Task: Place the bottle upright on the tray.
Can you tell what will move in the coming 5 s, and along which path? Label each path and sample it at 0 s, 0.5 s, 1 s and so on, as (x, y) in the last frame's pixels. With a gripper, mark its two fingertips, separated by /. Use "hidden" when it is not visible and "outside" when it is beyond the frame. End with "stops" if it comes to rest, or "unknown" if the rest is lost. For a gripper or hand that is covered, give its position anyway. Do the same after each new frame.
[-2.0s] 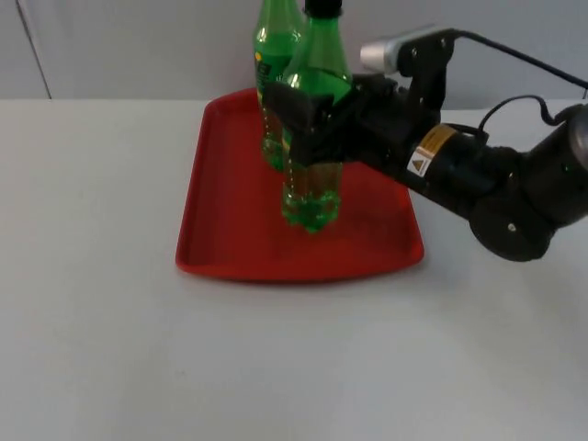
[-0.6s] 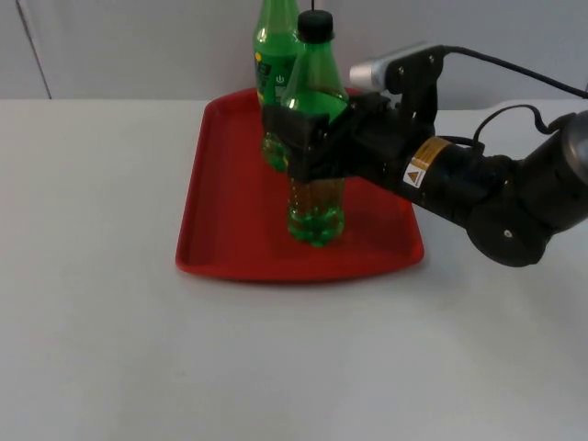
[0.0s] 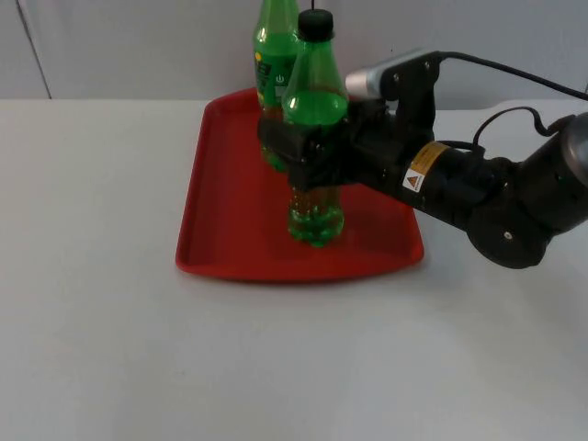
robot's right gripper: (270, 126)/(310, 110) (265, 128)/(315, 108) (263, 148)/(317, 123) (288, 159)/(345, 134) (328, 181)/(393, 159) (392, 163)/(471, 135) (416, 105)/(513, 85) (524, 13)/outside outside outside outside

